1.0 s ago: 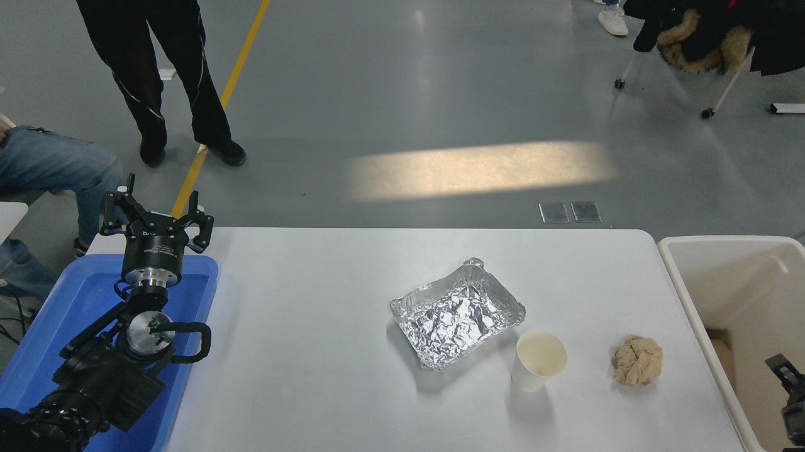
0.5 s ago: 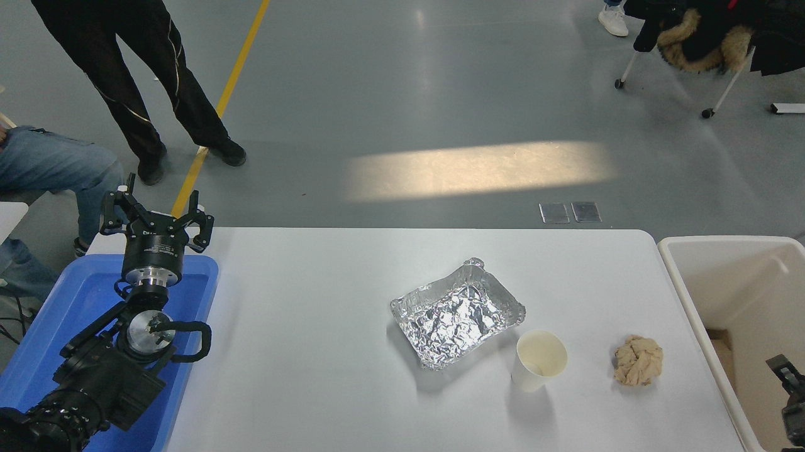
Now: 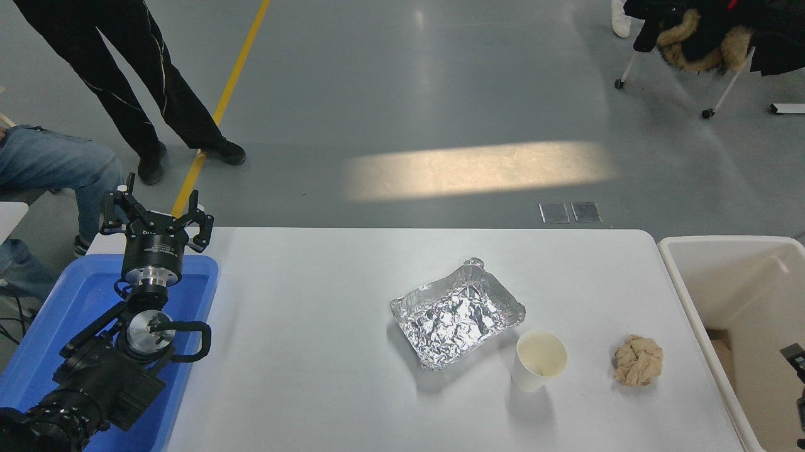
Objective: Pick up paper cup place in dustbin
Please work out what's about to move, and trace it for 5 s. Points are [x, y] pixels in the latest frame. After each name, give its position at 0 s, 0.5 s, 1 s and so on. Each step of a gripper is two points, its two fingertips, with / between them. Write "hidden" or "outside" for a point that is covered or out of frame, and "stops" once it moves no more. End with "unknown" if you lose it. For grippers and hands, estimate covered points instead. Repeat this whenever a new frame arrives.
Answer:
white paper cup: [540, 360] [540, 360] [540, 360] [540, 360] [540, 360] [540, 360] [540, 360] [540, 360] [540, 360] [542, 363] [570, 318]
robot's right gripper: [801, 363]/outside [789, 304]/outside [714, 234]/[774, 259] [606, 221]/[675, 231] [537, 234]/[612, 242] [544, 249]/[613, 262] [547, 302]/[606, 314] [548, 341]/[602, 351] [539, 359]/[587, 368] [561, 374]/[561, 374] [587, 332]/[587, 332]

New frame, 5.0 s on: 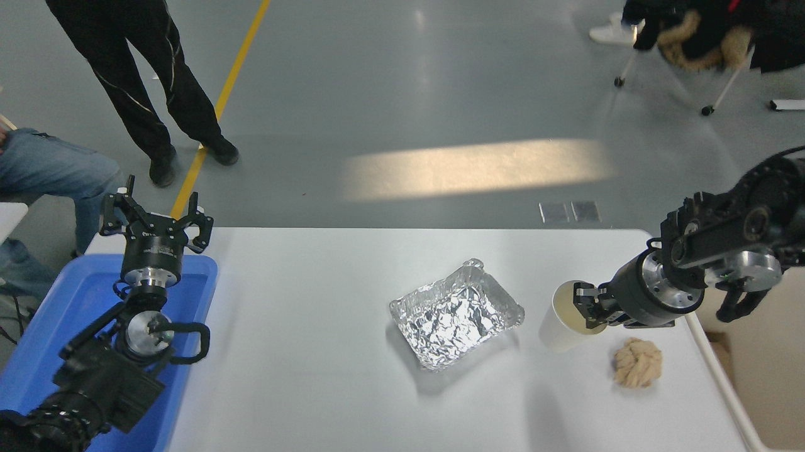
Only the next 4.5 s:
white paper cup: [572, 315] [588, 235] [625, 202] [723, 232] [791, 306] [795, 349] hidden hidden hidden hidden
robot's right gripper: [590, 327]/[590, 327] [610, 239]/[610, 239] [648, 215]/[648, 215] [751, 238]/[751, 238] outside outside outside outside [705, 225]/[757, 257] [622, 213]/[688, 236]

